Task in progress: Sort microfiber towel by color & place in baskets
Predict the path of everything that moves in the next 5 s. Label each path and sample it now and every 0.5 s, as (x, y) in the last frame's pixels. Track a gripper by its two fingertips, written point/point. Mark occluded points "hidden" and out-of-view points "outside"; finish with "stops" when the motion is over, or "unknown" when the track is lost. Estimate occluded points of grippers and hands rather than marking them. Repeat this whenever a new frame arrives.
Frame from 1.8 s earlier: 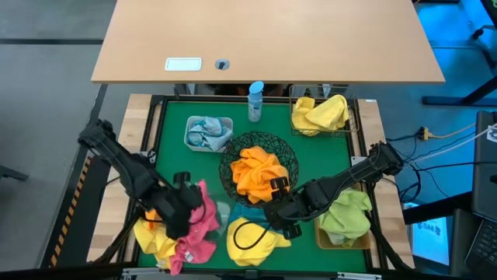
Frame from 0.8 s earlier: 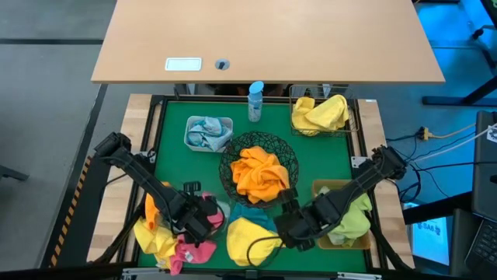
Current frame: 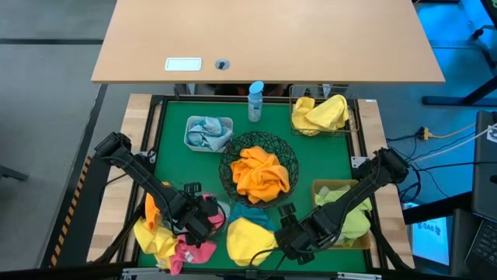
yellow towel: (252, 241) (252, 241) (252, 241) (252, 241) (252, 241) (252, 241) (252, 241) (254, 242) (272, 228) (291, 183) (323, 110)
robot's left gripper: (202, 209)/(203, 217) (204, 210)/(204, 218) (204, 210)/(205, 218) (205, 211)/(205, 218) (206, 214)/(207, 222) (206, 214)/(206, 222) (202, 210)/(203, 218) (200, 201)/(201, 210) (204, 206)/(204, 215) (212, 209)/(213, 217) (217, 207)/(218, 215)
robot's right gripper: (286, 241)/(282, 230) (283, 252)/(278, 241) (279, 247)/(275, 237) (277, 243)/(274, 232) (276, 243)/(274, 232) (273, 241)/(271, 233) (272, 238)/(272, 237) (274, 237)/(274, 236) (279, 224)/(279, 224) (302, 175)/(302, 175) (341, 92)/(341, 92)

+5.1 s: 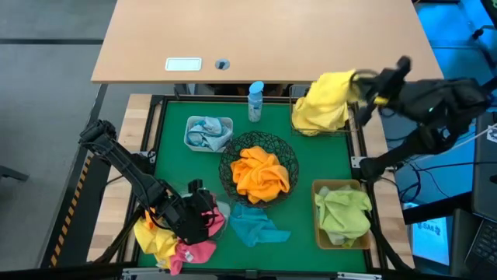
yellow towel: (330, 95) (341, 92) (328, 100) (314, 111) (312, 115) stops
robot's left gripper: (217, 207)/(218, 215) (218, 206)/(219, 214) (218, 206)/(219, 214) (218, 206)/(219, 214) (218, 207)/(219, 215) (203, 230)/(204, 237) (186, 249)/(187, 256) (184, 251)/(186, 259) (189, 247)/(191, 254) (191, 248)/(192, 251) (192, 255)/(192, 255)
robot's right gripper: (350, 81)/(350, 81) (372, 61)/(372, 61) (334, 72)/(334, 72) (320, 99)/(320, 99) (323, 112)/(323, 111) (321, 115)/(326, 110) (325, 121)/(332, 112) (322, 113)/(330, 105) (313, 105)/(322, 97) (297, 126)/(302, 117) (286, 162)/(286, 149)

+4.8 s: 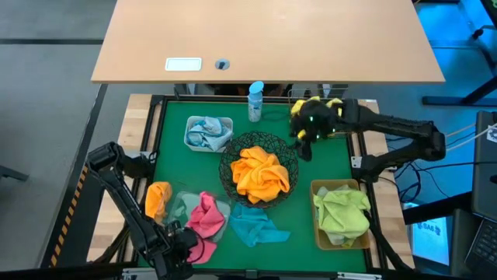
pink towel with tag: (191, 253) (197, 245) (198, 224) (196, 206) (198, 213) (200, 213) (199, 213) (198, 213) (199, 213) stops
robot's left gripper: (191, 252)/(191, 252) (197, 252)/(197, 252) (194, 215)/(194, 215) (190, 208)/(190, 208) (191, 210)/(191, 210) (203, 205)/(203, 205) (201, 204)/(201, 206) (198, 203)/(200, 210) (200, 210)/(201, 217) (203, 219)/(203, 227) (178, 207)/(179, 215)
robot's right gripper: (288, 147)/(290, 136) (288, 178)/(287, 165) (288, 190)/(287, 176) (291, 201)/(288, 186) (291, 203)/(288, 188) (286, 207)/(284, 193) (280, 217)/(277, 204) (284, 236)/(279, 222) (294, 256)/(290, 241) (286, 248)/(285, 233) (286, 243)/(285, 230)

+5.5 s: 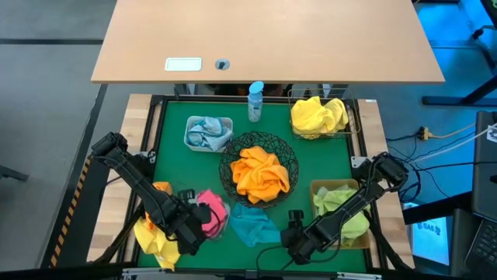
teal towel: (254, 225) (254, 225) (255, 225) (253, 225) (251, 225) (251, 225) (251, 225) (251, 225) (251, 225) (250, 224) (246, 213)
robot's left gripper: (195, 217)/(196, 225) (207, 219)/(207, 226) (230, 221)/(230, 229) (246, 220)/(245, 229) (251, 220)/(251, 229) (251, 224)/(250, 233) (252, 223)/(250, 234) (253, 219)/(252, 234) (254, 218)/(253, 231) (255, 223)/(254, 224) (249, 207)/(249, 208)
robot's right gripper: (288, 242)/(287, 232) (285, 238)/(285, 237) (286, 244)/(286, 244) (273, 237)/(273, 237) (261, 228)/(261, 227) (257, 226)/(257, 226) (257, 226)/(257, 226) (257, 227)/(257, 226) (253, 221)/(253, 221) (253, 220)/(253, 220) (258, 220)/(257, 211)

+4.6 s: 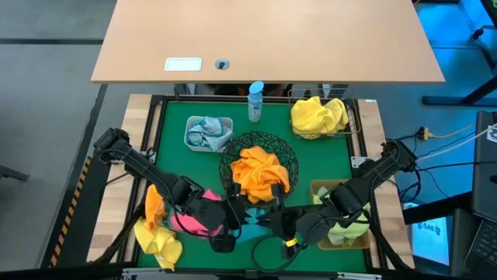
teal towel: (249, 223) (245, 211) (234, 141) (225, 112) (216, 112) (207, 111) (207, 118) (207, 129) stops
robot's left gripper: (254, 222)/(254, 223) (249, 198)/(249, 199) (227, 118)/(227, 118) (214, 98)/(214, 98) (205, 90)/(205, 91) (198, 83)/(198, 83) (200, 94)/(200, 94) (211, 121)/(212, 122) (211, 136)/(211, 136) (211, 137)/(212, 138) (215, 127)/(218, 131)
robot's right gripper: (253, 220)/(253, 220) (263, 218)/(261, 206) (289, 200)/(288, 185) (300, 186)/(300, 172) (308, 165)/(310, 153) (294, 170)/(296, 160) (291, 175)/(292, 165) stops

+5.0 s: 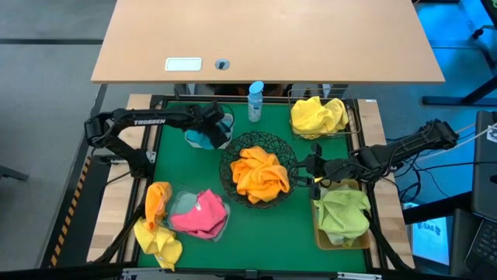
orange towel: (157, 204) (157, 204) (157, 204) (157, 204) (157, 204) (157, 204) (157, 204) (157, 204) (156, 204) (156, 204) (162, 193)
robot's left gripper: (215, 127)/(218, 131) (215, 119)/(219, 124) (217, 127)/(221, 131) (211, 132)/(215, 136) (216, 123)/(220, 128) (206, 134)/(210, 140) (184, 167)/(189, 173) (165, 186)/(169, 192) (159, 180)/(163, 186) (154, 184)/(158, 190) (159, 185)/(159, 185)

